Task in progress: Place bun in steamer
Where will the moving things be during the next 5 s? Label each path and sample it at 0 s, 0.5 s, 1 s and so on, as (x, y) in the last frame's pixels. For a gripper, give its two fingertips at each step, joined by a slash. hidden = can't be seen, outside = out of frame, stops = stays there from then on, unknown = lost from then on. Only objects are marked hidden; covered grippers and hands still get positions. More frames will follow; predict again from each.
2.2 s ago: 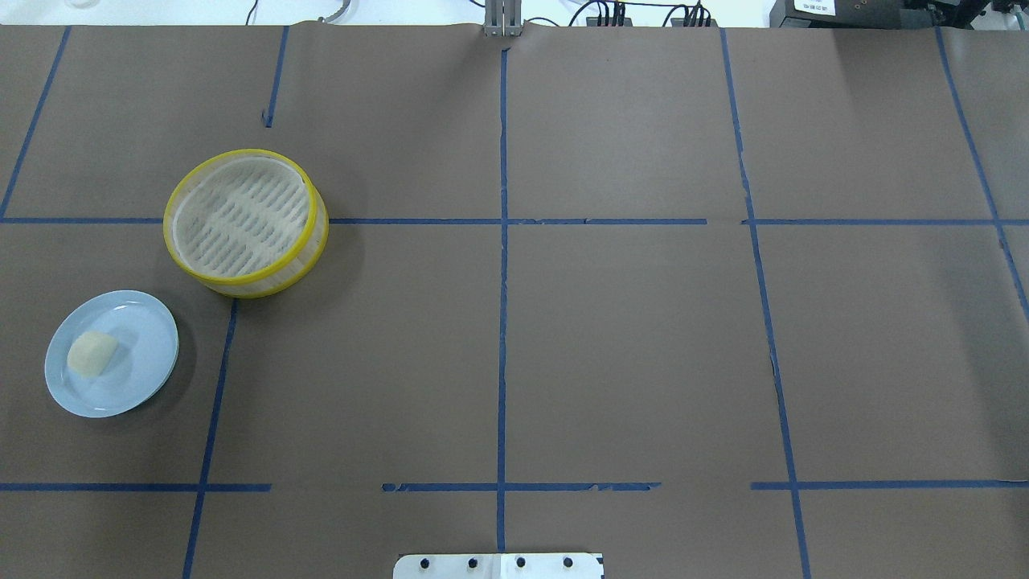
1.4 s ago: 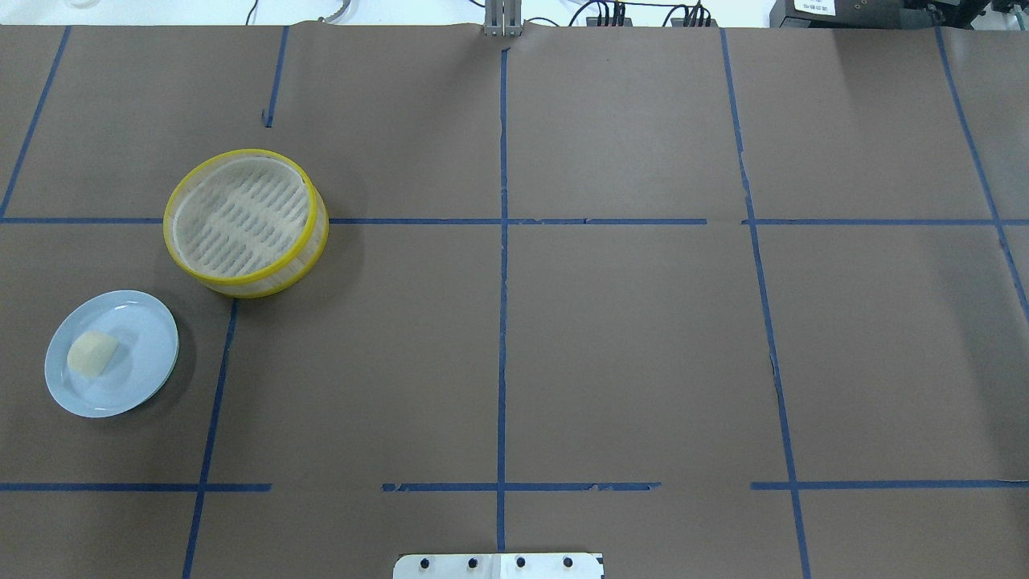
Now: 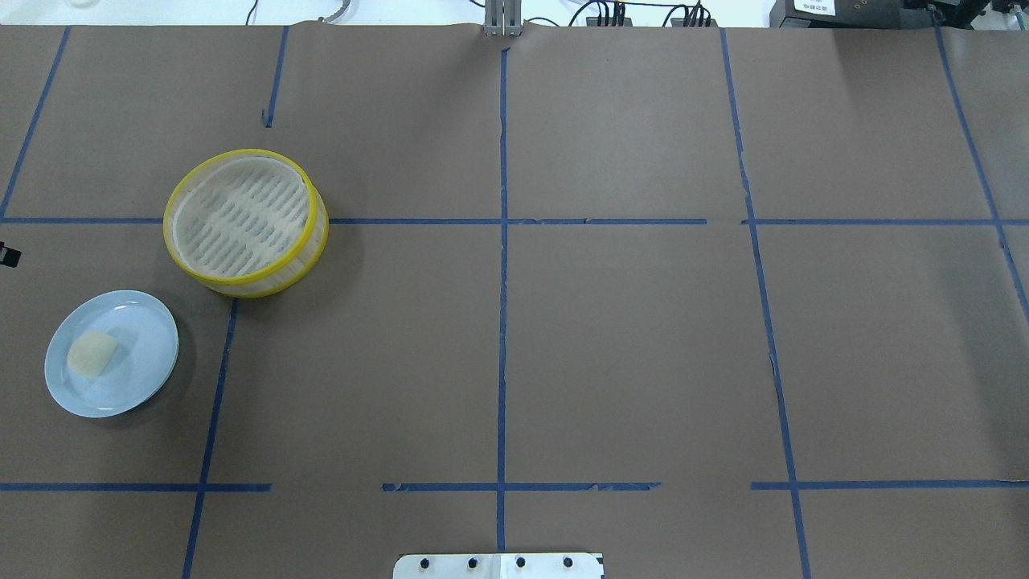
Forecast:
white bun: (92, 352) (92, 352) (92, 352) (92, 352) (92, 352) (92, 352) (92, 354) (93, 355) (94, 355) (116, 333) (148, 299)
robot's left gripper: (1, 268)/(56, 281) (57, 311)/(110, 323) (64, 336)/(115, 349) (72, 351)/(121, 362) (72, 346)/(120, 357) (75, 346)/(119, 356) (79, 347)/(118, 356) (85, 349)/(114, 355) (91, 350)/(111, 354) (105, 338)/(122, 342) (155, 298)/(171, 300)

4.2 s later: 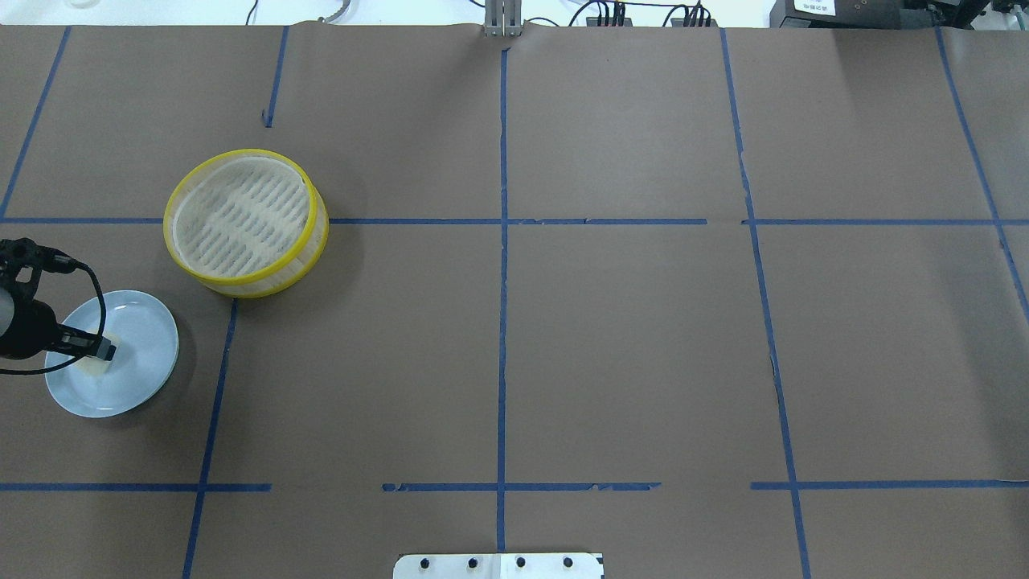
white bun: (95, 355) (127, 321) (160, 286) (194, 252) (230, 230) (235, 229) stops
robot's left gripper: (94, 348)/(113, 352) (114, 329)/(130, 333) (174, 275)/(190, 277) (205, 240)/(222, 239) (228, 229)/(245, 227) (232, 230)/(249, 228) (237, 236)/(256, 234) (232, 236)/(262, 234) (193, 202)/(251, 196) (12, 156)/(76, 159) outside

